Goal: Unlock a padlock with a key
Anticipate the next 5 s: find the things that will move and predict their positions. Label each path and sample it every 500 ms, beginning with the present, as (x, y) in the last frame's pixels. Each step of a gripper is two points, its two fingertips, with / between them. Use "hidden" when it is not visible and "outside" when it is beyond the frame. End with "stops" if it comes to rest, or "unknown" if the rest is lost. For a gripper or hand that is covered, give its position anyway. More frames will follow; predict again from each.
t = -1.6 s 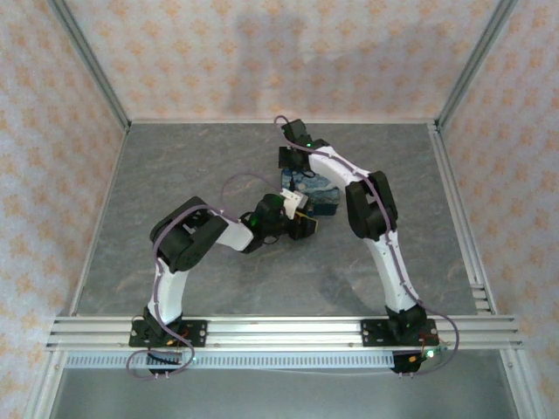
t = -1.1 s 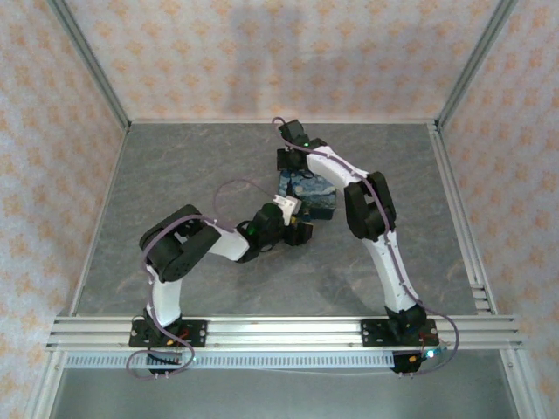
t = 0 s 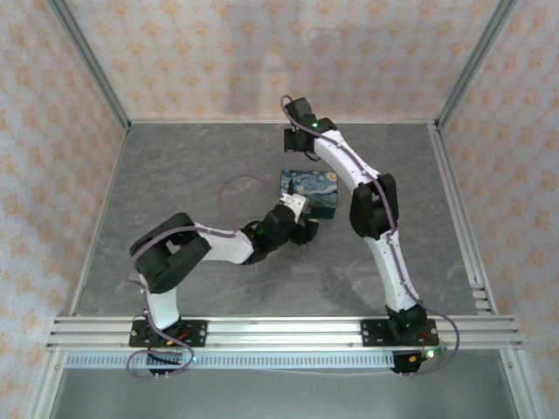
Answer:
blue painted box: (308, 193) (308, 193) (308, 193) (307, 192) (302, 191) (298, 191) (293, 188) (290, 185) (290, 182) stops
robot's left gripper: (299, 213)/(318, 223) (283, 206)/(310, 210) (297, 225)/(320, 227) (307, 219)/(332, 225) (301, 219)/(327, 228) (290, 212)/(316, 222) (299, 212)/(324, 221) (299, 207)/(320, 214) (289, 204)/(307, 206) (284, 201)/(305, 204) (291, 198)/(310, 202)
robot's right gripper: (293, 143)/(293, 143) (337, 151)/(337, 151) (352, 182)/(352, 182) (344, 188)/(344, 188) (335, 190)/(336, 190) (330, 187)/(331, 187) (325, 186)/(326, 186) (322, 187)/(322, 187) stops

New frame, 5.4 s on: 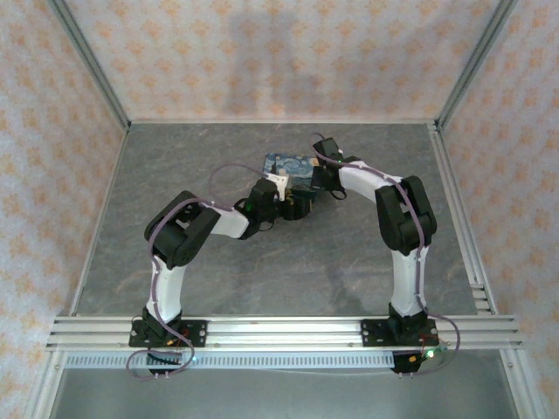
robot's left gripper: (296, 200)/(313, 204) (295, 199)/(307, 200) (294, 201)/(307, 201) (293, 200)/(305, 200) (293, 199)/(302, 198) (294, 199)/(303, 198) (293, 202)/(303, 200) (294, 198)/(305, 197) (295, 197)/(305, 195) (297, 199)/(300, 199) (300, 204)/(303, 203)
robot's right gripper: (320, 183)/(320, 183) (320, 183)/(320, 183) (320, 183)/(320, 183) (320, 183)/(320, 183) (319, 183)/(319, 183) (319, 183)/(319, 183) (319, 183)/(319, 183) (319, 183)/(319, 183) (320, 182)/(320, 182) (320, 182)/(320, 182) (334, 181)/(334, 181)

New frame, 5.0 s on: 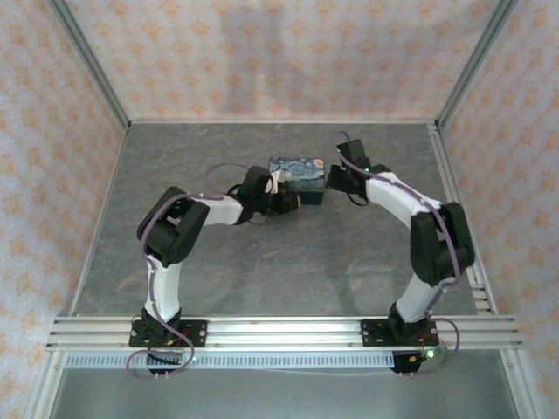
blue painted box: (297, 180) (300, 183) (302, 184) stops
small key: hidden (324, 203) (319, 210) (311, 206) (307, 201) (307, 200) stops
robot's left gripper: (300, 204)/(302, 203) (303, 201)/(306, 200) (305, 197)/(307, 196) (306, 194)/(308, 193) (307, 192)/(309, 191) stops
robot's right gripper: (333, 180)/(334, 180) (328, 204)/(328, 204) (320, 216)/(321, 216) (312, 210)/(312, 210) (309, 205)/(309, 205) (307, 204)/(307, 204) (307, 202)/(307, 202) stops

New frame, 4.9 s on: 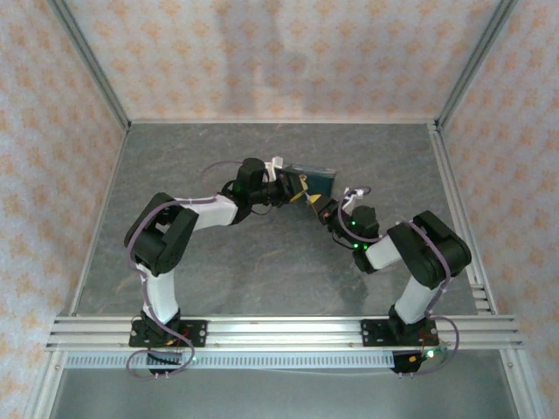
blue painted box: (307, 184) (305, 182) (305, 182) (305, 183) (301, 181) (297, 177) (299, 175) (299, 179) (300, 183) stops
robot's left gripper: (308, 189)/(310, 187) (307, 188)/(309, 186) (308, 187)/(310, 185) (308, 187)/(310, 185) (306, 185)/(307, 183) (302, 182)/(303, 181) (303, 177)/(304, 177) (306, 188)/(307, 187) (305, 194)/(306, 193) stops
robot's right gripper: (309, 200)/(309, 200) (308, 198)/(308, 198) (308, 198)/(308, 198) (308, 194)/(308, 194) (304, 190)/(304, 190) (300, 187)/(300, 188) (300, 184)/(300, 184) (309, 183)/(306, 192) (315, 195)/(320, 201) (302, 208)/(312, 208) (298, 209)/(308, 205)

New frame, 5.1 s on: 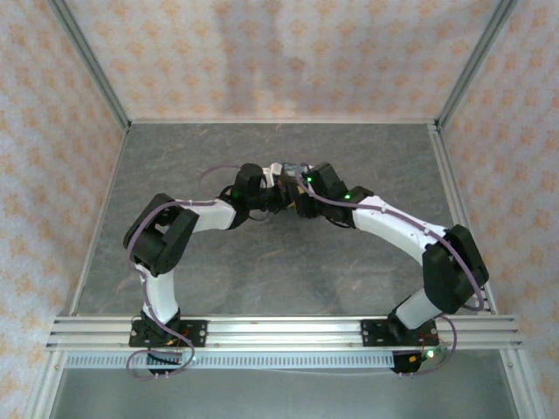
blue painted box: (299, 183) (300, 184) (301, 184) (301, 185) (299, 187) (298, 188) (298, 188) (298, 185) (299, 185) (298, 190) (298, 195)
robot's left gripper: (305, 196)/(306, 195) (307, 191)/(308, 190) (307, 190)/(308, 189) (307, 191)/(308, 190) (298, 207)/(301, 205) (289, 216)/(296, 212) (271, 207)/(280, 202) (260, 196)/(270, 191) (254, 180)/(264, 174) (255, 180)/(261, 177) (263, 188)/(268, 185)
robot's right gripper: (297, 207)/(307, 202) (296, 208)/(305, 203) (300, 201)/(306, 198) (301, 202)/(301, 202) (298, 223)/(306, 219) (298, 223)/(307, 220) (292, 222)/(302, 217) (290, 219)/(298, 214) (297, 217)/(298, 217) (296, 220)/(297, 219) (295, 221)/(295, 220)

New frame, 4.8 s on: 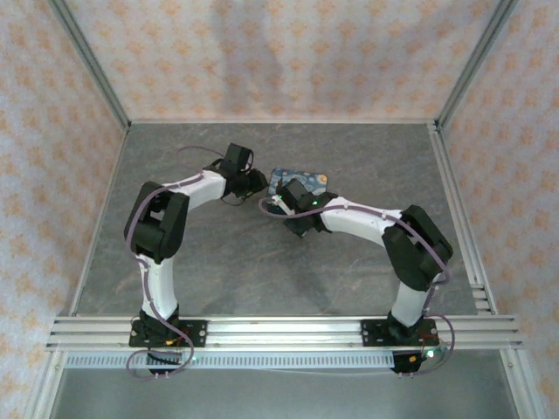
blue painted box: (297, 194) (300, 196) (300, 194) (303, 197) (305, 199) (307, 200) stops
robot's left gripper: (261, 186)/(267, 184) (264, 192)/(268, 190) (267, 191)/(268, 190) (269, 195)/(270, 194) (274, 193)/(276, 192) (274, 198)/(274, 198) (278, 200)/(278, 200) (278, 195)/(278, 195) (275, 189)/(276, 189) (275, 179)/(275, 178) (279, 186)/(279, 186)
robot's right gripper: (296, 220)/(296, 219) (291, 225)/(291, 223) (287, 220)/(287, 220) (289, 224)/(289, 223) (295, 232)/(295, 231) (286, 226)/(287, 225) (289, 233)/(289, 232) (290, 239)/(296, 236) (292, 239)/(298, 236) (297, 234)/(297, 233) (278, 213)/(279, 212)

